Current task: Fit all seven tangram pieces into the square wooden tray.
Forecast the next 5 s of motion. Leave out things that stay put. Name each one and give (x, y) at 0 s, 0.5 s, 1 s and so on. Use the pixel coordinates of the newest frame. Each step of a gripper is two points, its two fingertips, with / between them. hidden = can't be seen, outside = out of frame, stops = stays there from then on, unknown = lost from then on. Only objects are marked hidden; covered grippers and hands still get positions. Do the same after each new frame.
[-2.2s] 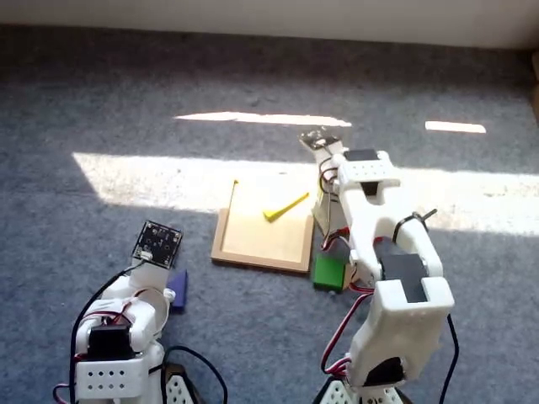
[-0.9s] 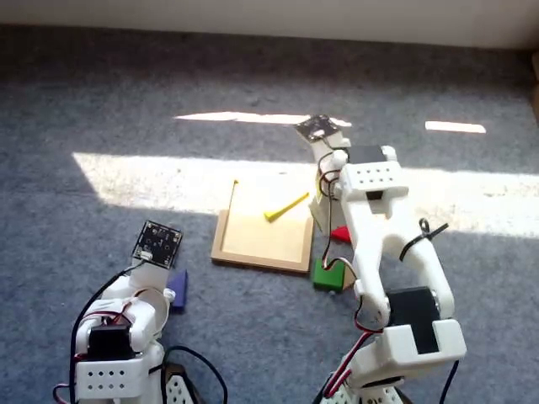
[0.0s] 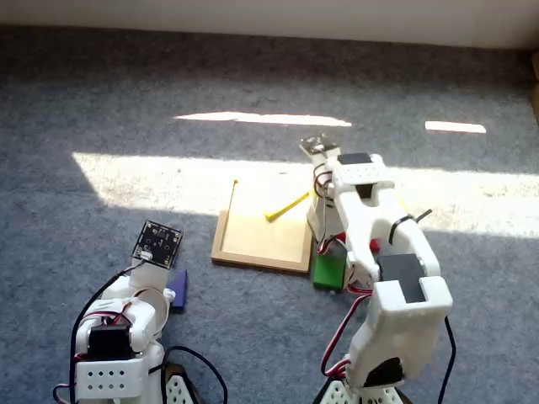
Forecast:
red triangle: (355, 232) (354, 232) (356, 226) hidden hidden (354, 149) (354, 149) (355, 150) (361, 154) (371, 174) (383, 198)
right gripper: (339, 238)/(360, 226) (339, 236)/(360, 226) (339, 229)/(360, 219) (323, 219)/(343, 212) (294, 208)/(312, 205) (300, 189)/(324, 187) (333, 161)/(355, 157) (339, 144)/(363, 140) (346, 157)/(368, 152) (352, 176)/(376, 171) (358, 198)/(384, 193)

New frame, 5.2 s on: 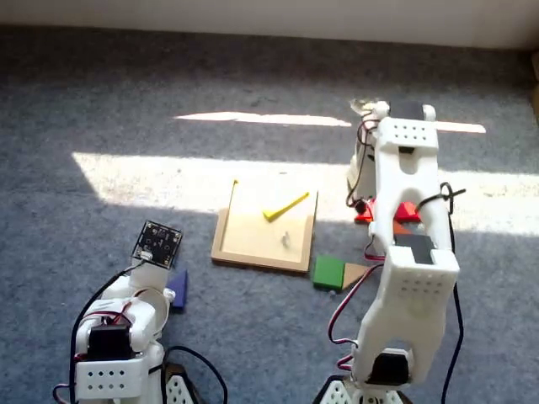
red triangle: (388, 210) (388, 211) (383, 234) (377, 265) (376, 265) (376, 264) (375, 263) (373, 261) (368, 255) (370, 237) (322, 205)
orange parallelogram: (391, 228) (389, 230) (394, 254) (401, 285) (401, 284) (401, 284) (401, 284) (401, 285) (402, 287) stops
small tan triangle: (354, 274) (354, 274) (355, 281) (358, 290) stops
right gripper: (360, 208)/(388, 203) (375, 187)/(401, 184) (373, 219)/(399, 216) (376, 249)/(400, 243) (381, 257)/(402, 246) (382, 262)/(400, 249) (383, 268)/(397, 253) (379, 271)/(392, 254) (373, 262)/(389, 247) (364, 241)/(386, 228) (322, 227)/(346, 218)

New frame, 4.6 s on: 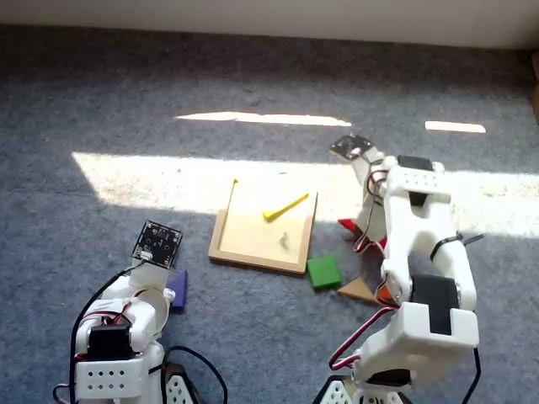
red triangle: (371, 233) (310, 199) (249, 164) (212, 143) stops
left gripper: (150, 274)/(156, 276) (150, 274)/(156, 276) (150, 274)/(156, 276) (150, 274)/(156, 276) (150, 274)/(156, 276) (150, 274)/(156, 276) (147, 272)/(153, 273) (142, 268)/(149, 270) (133, 254)/(142, 262) (117, 206)/(137, 230) (145, 181)/(193, 194)
right gripper: (362, 237)/(385, 224) (312, 224)/(336, 216) (262, 212)/(286, 208) (223, 198)/(252, 195) (223, 192)/(249, 183) (235, 178)/(259, 170) (286, 205)/(305, 200) (345, 243)/(360, 240) (386, 274)/(403, 276) (359, 280)/(399, 288) (358, 276)/(398, 286)

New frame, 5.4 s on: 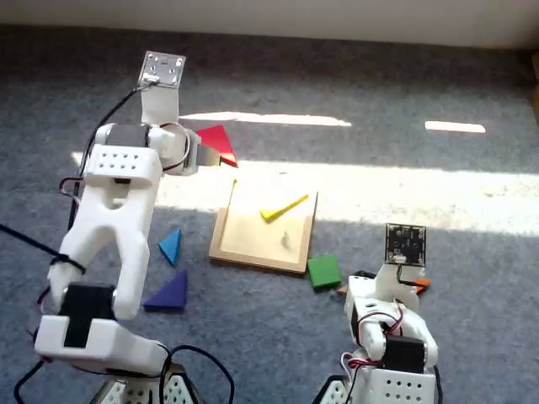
red triangle: (212, 143) (212, 143) (212, 143) (198, 153) (184, 163) (181, 167) (179, 172) (172, 185) (165, 202) (163, 205) (160, 208)
left gripper: (167, 162)/(237, 166) (176, 140)/(232, 135) (190, 139)/(233, 140) (177, 148)/(211, 155) (164, 158)/(189, 171) (164, 149)/(187, 161) (165, 151)/(193, 162) (161, 169)/(196, 183) (147, 178)/(189, 197) (137, 191)/(195, 206) (126, 205)/(200, 215)

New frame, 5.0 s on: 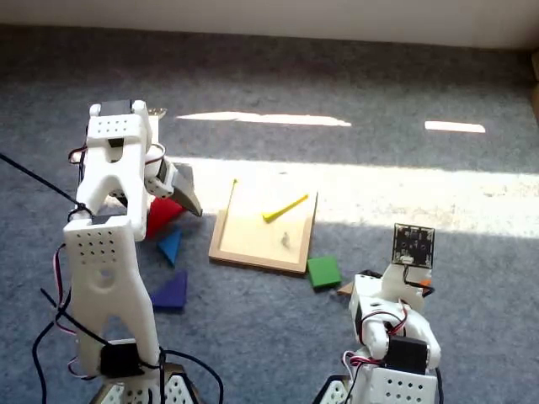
red triangle: (160, 208) (162, 207) (164, 206) (165, 206) (164, 207) (163, 207) (173, 209) (177, 207) stops
left gripper: (126, 205)/(200, 215) (135, 201)/(199, 212) (145, 198)/(197, 209) (141, 195)/(197, 203) (135, 198)/(196, 205) (140, 200)/(191, 209) (159, 199)/(202, 210) (163, 198)/(203, 208) (163, 197)/(200, 205) (169, 192)/(192, 197) (150, 193)/(196, 202)

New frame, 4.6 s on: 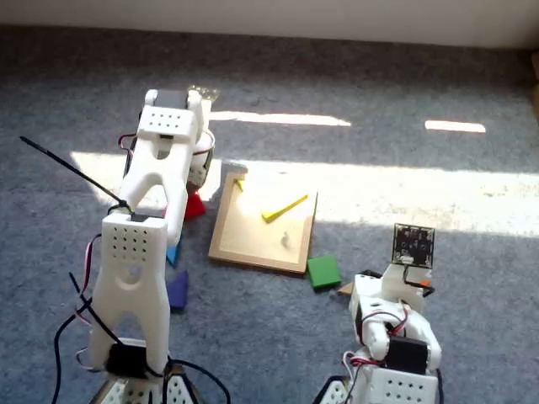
red triangle: (179, 202) (178, 206) (178, 203) hidden hidden hidden (258, 240) (255, 239) (253, 239) (252, 239) (246, 243)
left gripper: (171, 192)/(190, 196) (145, 194)/(198, 204) (161, 207)/(206, 218) (179, 207)/(197, 213) (174, 193)/(193, 199) (225, 217)/(243, 225) (243, 226)/(270, 233) (237, 221)/(272, 229) (229, 221)/(266, 230) (229, 231)/(277, 242) (228, 229)/(266, 239)

